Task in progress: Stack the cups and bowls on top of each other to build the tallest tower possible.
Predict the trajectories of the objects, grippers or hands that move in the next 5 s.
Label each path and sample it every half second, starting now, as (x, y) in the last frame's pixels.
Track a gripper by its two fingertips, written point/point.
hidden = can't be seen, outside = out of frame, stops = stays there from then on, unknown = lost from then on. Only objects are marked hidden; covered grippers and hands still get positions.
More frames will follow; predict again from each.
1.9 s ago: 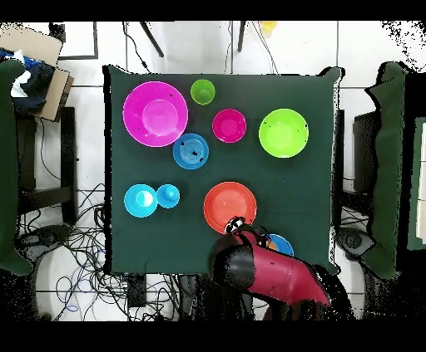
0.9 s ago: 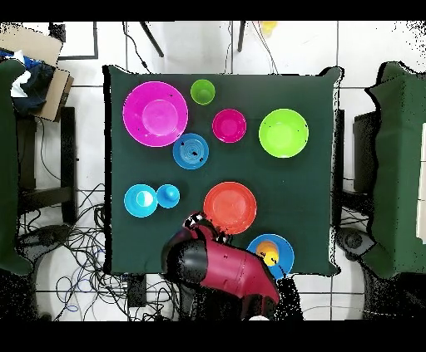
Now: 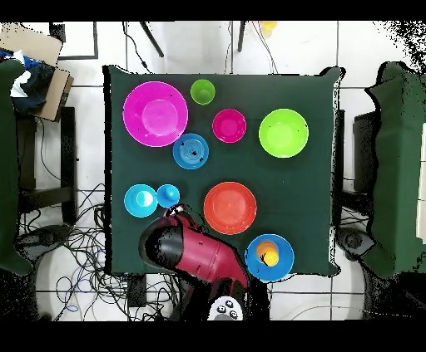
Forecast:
gripper: (189, 208)/(198, 218) (179, 197)/(187, 208) (173, 185)/(180, 197) (174, 181)/(182, 193) (179, 180)/(185, 192) (181, 181)/(188, 192) (184, 177)/(190, 188) (186, 173)/(193, 184) (185, 171)/(192, 182) (178, 169)/(185, 181) (176, 169)/(183, 182)

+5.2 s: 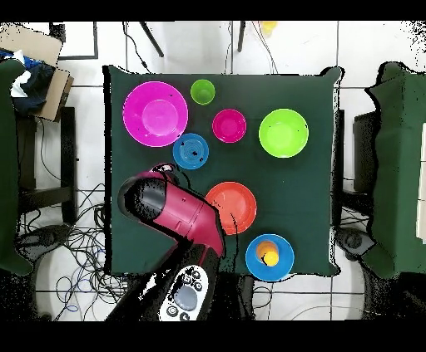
gripper: (176, 171)/(182, 184) (177, 175)/(183, 187) (176, 182)/(182, 194) (175, 188)/(181, 200) (179, 191)/(185, 201) (181, 191)/(187, 202) (181, 191)/(187, 202) (183, 188)/(189, 199) stops

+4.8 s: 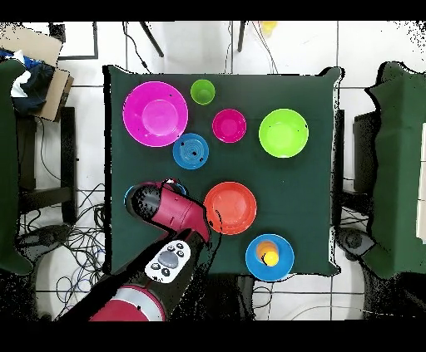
gripper: (183, 187)/(189, 198) (183, 187)/(189, 198) (183, 186)/(189, 197) (183, 185)/(189, 196) (183, 184)/(189, 195) (183, 184)/(189, 195) (184, 186)/(188, 194) (186, 189)/(186, 189) (187, 193)/(187, 193) (196, 206)/(196, 206) (196, 211)/(196, 211)

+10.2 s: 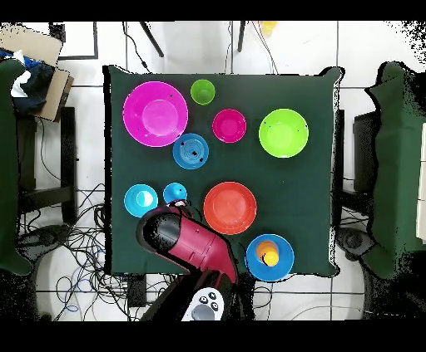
gripper: (193, 214)/(193, 214) (190, 208)/(195, 220) (189, 208)/(195, 220) (182, 209)/(188, 221) (175, 211)/(182, 222) (181, 215)/(188, 226) (192, 217)/(198, 228) (193, 218)/(199, 229) (188, 212)/(194, 223) (183, 206)/(189, 218) (179, 203)/(186, 214)

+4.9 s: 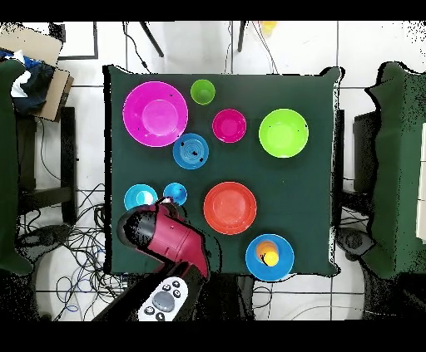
gripper: (180, 203)/(186, 215) (172, 194)/(177, 205) (175, 194)/(179, 206) (177, 193)/(181, 205) (181, 192)/(184, 204) (182, 193)/(185, 205) (183, 192)/(187, 203) (187, 190)/(191, 202) stops

